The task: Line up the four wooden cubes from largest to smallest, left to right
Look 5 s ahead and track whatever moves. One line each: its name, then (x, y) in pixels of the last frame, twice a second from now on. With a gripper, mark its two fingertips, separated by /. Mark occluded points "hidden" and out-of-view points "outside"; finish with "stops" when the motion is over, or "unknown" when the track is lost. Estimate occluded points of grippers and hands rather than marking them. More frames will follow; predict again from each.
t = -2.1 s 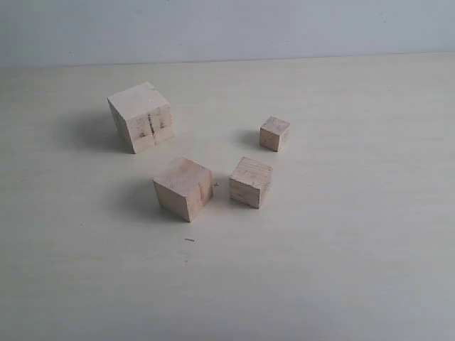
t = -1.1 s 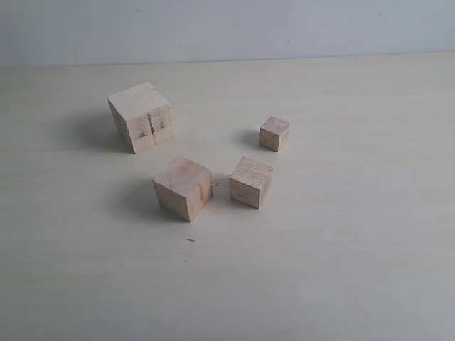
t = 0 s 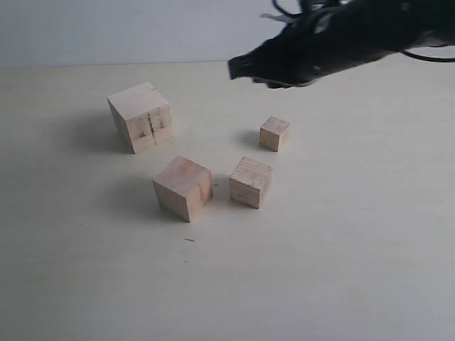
largest wooden cube: (141, 117) (141, 117) (141, 118) (137, 119) (138, 120) (121, 128) (102, 156) (100, 171) (102, 169) stops
robot's right gripper: (250, 78)/(265, 75) (124, 108)/(178, 79) (113, 121)/(162, 94) (117, 136)/(162, 107) (121, 134)/(159, 108) (118, 115)/(147, 76) (102, 182)/(114, 138) (114, 194)/(122, 150) (118, 191)/(119, 146) (117, 190)/(118, 144) (124, 194)/(124, 140)

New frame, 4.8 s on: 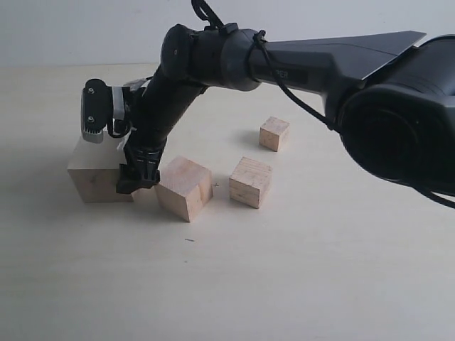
second-largest wooden cube: (183, 188) (185, 188) (185, 188) (185, 188) (185, 188) (185, 177) (158, 172) (153, 171) stops
robot's right gripper: (121, 191)/(122, 143) (91, 126)/(108, 67) (169, 121)/(203, 84) (161, 173)/(204, 135) (160, 208)/(199, 165) (177, 198)/(199, 168) (156, 190)/(161, 153) (156, 196)/(157, 160) (153, 192)/(156, 157) (150, 198)/(156, 156) (145, 142)/(154, 94)

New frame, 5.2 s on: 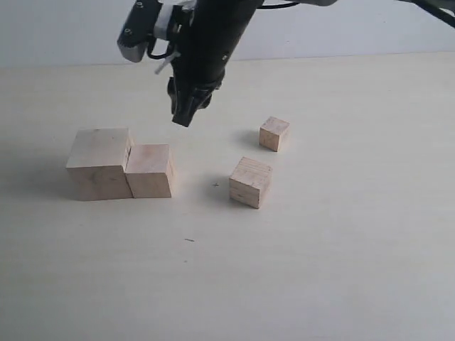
second-smallest wooden cube: (251, 182) (251, 182) (251, 182) (251, 182) (250, 182) (249, 183) (247, 183) (229, 136) (209, 163) (188, 172) (183, 170)
robot's right gripper: (177, 117)/(184, 98) (181, 164)/(181, 164) (175, 162)/(175, 162) (223, 96)/(223, 96) (232, 168)/(264, 142) (234, 198)/(267, 167) (241, 192)/(260, 170) (225, 145)/(242, 121) (211, 170)/(218, 144) (191, 182)/(196, 155) (184, 180)/(188, 152)

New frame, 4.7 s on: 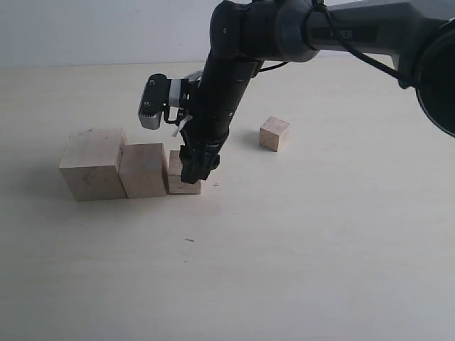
smallest wooden cube: (274, 134) (274, 134) (274, 134) (274, 134) (274, 134) (274, 134) (273, 134) (273, 131) (231, 174) (221, 169) (217, 172)
robot's right gripper: (188, 182)/(192, 155) (183, 179)/(187, 152) (173, 169)/(181, 130) (213, 132)/(217, 120) (271, 113)/(271, 113) (257, 143)/(291, 114) (266, 147)/(285, 129) (272, 140)/(287, 125) (234, 186)/(245, 165) (225, 184)/(230, 160) (225, 192)/(228, 168)

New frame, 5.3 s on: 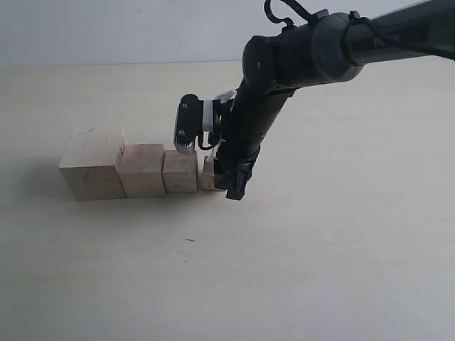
smallest wooden cube: (215, 173) (210, 173) (205, 168) (206, 172) (206, 172) (206, 172) (205, 172) (204, 170) stops
robot's right gripper: (222, 190)/(223, 165) (216, 190)/(216, 165) (212, 185)/(213, 161) (214, 199)/(215, 158) (224, 145)/(228, 119) (235, 177)/(235, 176) (222, 173)/(222, 172) (238, 107)/(238, 107) (345, 71)/(346, 71) (422, 197)/(422, 197) outside

